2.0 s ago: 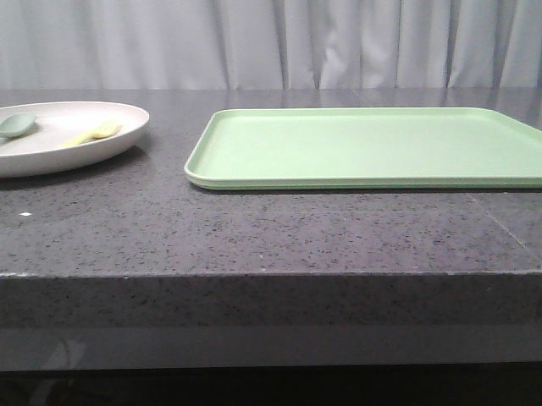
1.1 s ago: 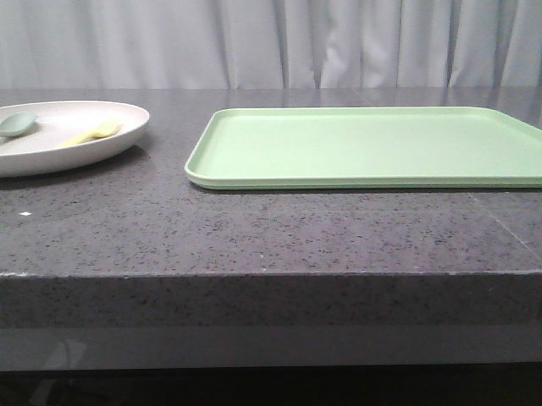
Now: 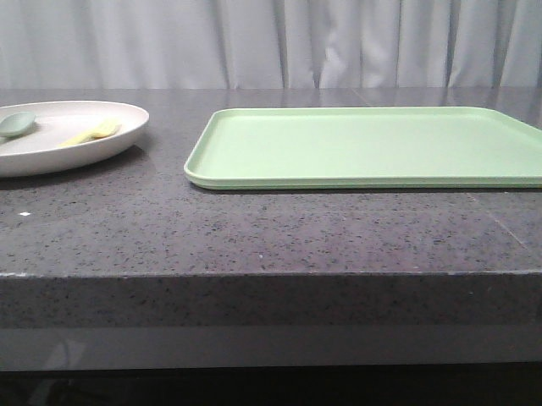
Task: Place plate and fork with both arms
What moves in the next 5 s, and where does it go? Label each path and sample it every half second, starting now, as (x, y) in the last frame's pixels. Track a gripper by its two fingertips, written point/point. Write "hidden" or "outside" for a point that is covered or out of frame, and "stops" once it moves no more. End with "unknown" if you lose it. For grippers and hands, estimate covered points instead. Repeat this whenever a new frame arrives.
pale pink plate: (47, 139) (47, 139) (47, 139) (47, 139) (47, 139) (47, 139) (47, 139) (47, 138) (68, 99) (186, 90) (331, 92)
yellow fork: (88, 136) (88, 136) (88, 136) (88, 136) (88, 136) (88, 136) (88, 136) (87, 136) (113, 96) (227, 89) (365, 95)
gray-green spoon: (7, 130) (7, 130) (7, 130) (7, 130) (7, 130) (7, 130) (7, 130) (7, 129) (21, 93) (134, 83) (276, 84)
robot's left gripper: outside outside outside outside outside outside outside outside outside (96, 59)/(98, 57) (233, 70)/(235, 69)

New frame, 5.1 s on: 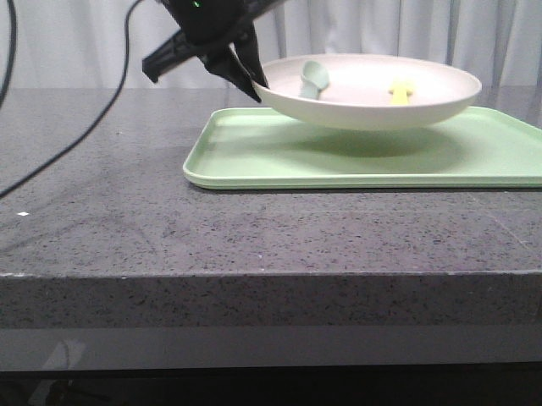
pale pink plate: (368, 92) (360, 117) (356, 130) stops
yellow fork: (401, 96) (391, 122) (390, 135) stops
gray-green spoon: (312, 85) (300, 109) (304, 124) (298, 127) stops
robot's left gripper: (250, 91)/(252, 89) (248, 120)/(251, 118) (242, 131)/(265, 120) (162, 26)/(191, 26) outside outside outside stops
robot's right gripper: outside outside outside outside outside outside outside (395, 20)/(434, 20) (377, 82)/(412, 83) (383, 113)/(413, 114) (378, 125)/(405, 127)

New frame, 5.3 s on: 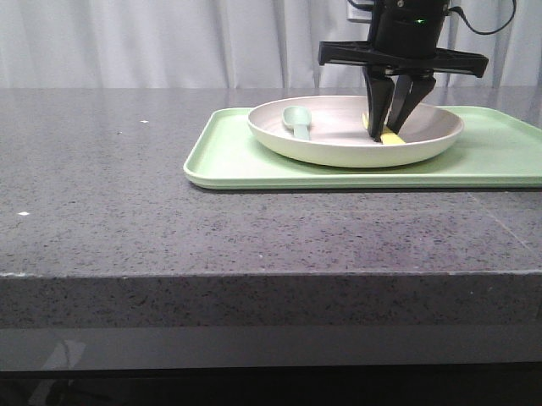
yellow fork: (387, 134) (388, 119) (479, 27) (525, 79) (516, 138) (513, 148) stops
robot's right gripper: (382, 126)/(396, 127) (379, 112)/(393, 113) outside outside (507, 136)/(523, 137) (497, 132)/(529, 134) (528, 18)/outside outside outside outside outside

